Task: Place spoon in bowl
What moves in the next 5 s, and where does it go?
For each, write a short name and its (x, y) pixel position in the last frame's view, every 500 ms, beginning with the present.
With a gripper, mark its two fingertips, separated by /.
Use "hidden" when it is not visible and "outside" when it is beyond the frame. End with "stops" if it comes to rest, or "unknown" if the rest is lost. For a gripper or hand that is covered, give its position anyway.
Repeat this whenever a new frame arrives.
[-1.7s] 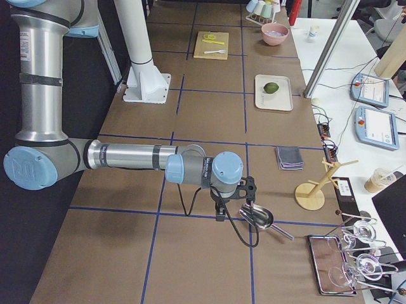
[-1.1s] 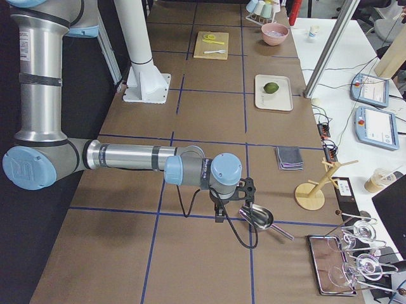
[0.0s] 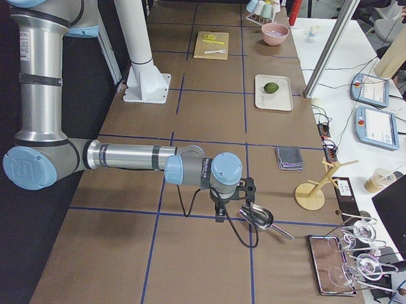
light green bowl: hidden hidden hidden hidden hidden (220, 176) (220, 176) (220, 176) (224, 160) (230, 137) (230, 112)
right gripper: (219, 222)/(219, 219) (220, 222)/(220, 219) (221, 219)/(221, 216) (224, 210)/(224, 206) (226, 201)/(226, 197) (228, 194)/(228, 190) (224, 193)/(225, 188) (221, 192)/(222, 186) (223, 179)/(224, 173) (226, 161)/(228, 156) (225, 133)/(227, 129)

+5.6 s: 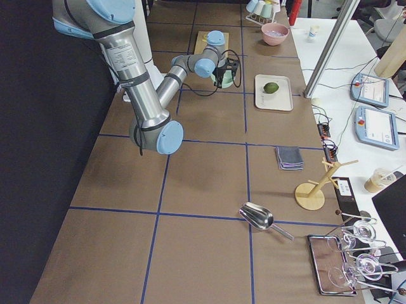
right gripper: (218, 87)/(219, 84) (214, 86)/(217, 84) (213, 88)/(216, 85) (213, 90)/(215, 87) (212, 92)/(215, 89) (211, 93)/(216, 89) (213, 90)/(217, 87) (225, 104)/(228, 101) (238, 121)/(241, 118) (246, 135)/(250, 132) (245, 142)/(249, 139)

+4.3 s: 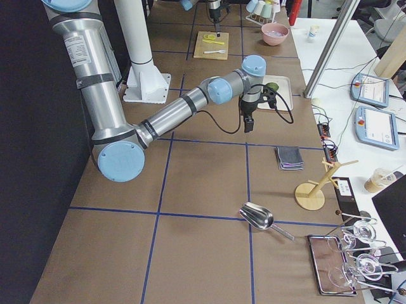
white plastic spoon: (215, 52) (215, 52) (215, 52) (215, 52) (215, 52) (215, 51) (214, 51) (214, 57) (214, 65) (214, 73) (213, 79)
right gripper: (247, 132)/(251, 130) (246, 140)/(249, 137) (245, 147)/(248, 144) (244, 154)/(246, 151) (244, 155)/(246, 152) (244, 155)/(246, 152) (244, 155)/(246, 152) (243, 156)/(246, 154) (243, 158)/(245, 156) stops
left gripper: (218, 37)/(218, 34) (217, 42)/(217, 39) (216, 47)/(216, 44) (215, 53)/(215, 50) (215, 53)/(215, 51) (214, 52)/(214, 50) (213, 51)/(213, 50) (213, 58)/(213, 56) (213, 66)/(213, 64) (213, 74)/(213, 72) (213, 81)/(213, 77)

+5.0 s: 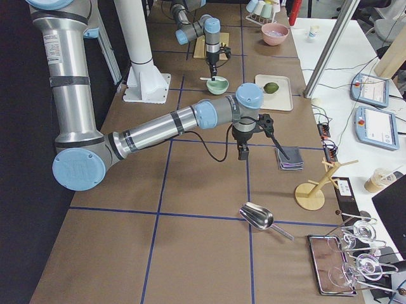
right gripper: (242, 160)/(244, 157) (239, 167)/(241, 164) (236, 174)/(238, 171) (230, 194)/(231, 191) (224, 214)/(225, 211) (227, 215)/(227, 212) (230, 216)/(230, 213) (231, 219)/(231, 216) stops
left gripper: (213, 81)/(213, 77) (213, 71)/(214, 68) (214, 61)/(215, 58) (221, 38)/(221, 35) (227, 15)/(227, 13) outside outside outside outside outside outside

